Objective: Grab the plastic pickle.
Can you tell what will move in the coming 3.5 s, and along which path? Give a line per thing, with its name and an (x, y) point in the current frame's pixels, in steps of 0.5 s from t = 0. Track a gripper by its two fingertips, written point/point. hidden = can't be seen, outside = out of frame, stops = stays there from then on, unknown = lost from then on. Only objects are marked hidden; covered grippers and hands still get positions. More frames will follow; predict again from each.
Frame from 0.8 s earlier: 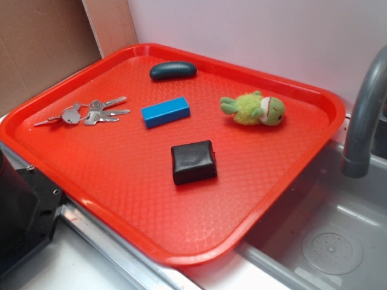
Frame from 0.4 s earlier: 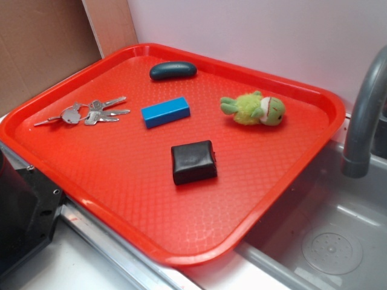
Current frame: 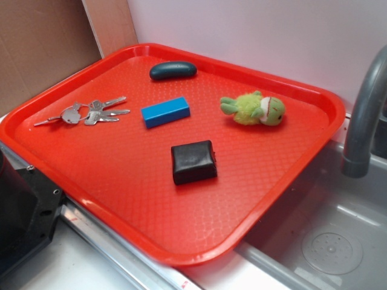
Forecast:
dark green plastic pickle: (174, 70) (174, 70) (174, 70) (174, 70) (174, 70) (175, 69) (172, 69) (137, 44)
robot's right gripper: outside outside/(153, 15) (152, 21)/(157, 39) (162, 52)/(169, 70) (166, 67)/(172, 84) (168, 76)/(173, 89) (163, 75)/(168, 87) (117, 47)/(131, 57)

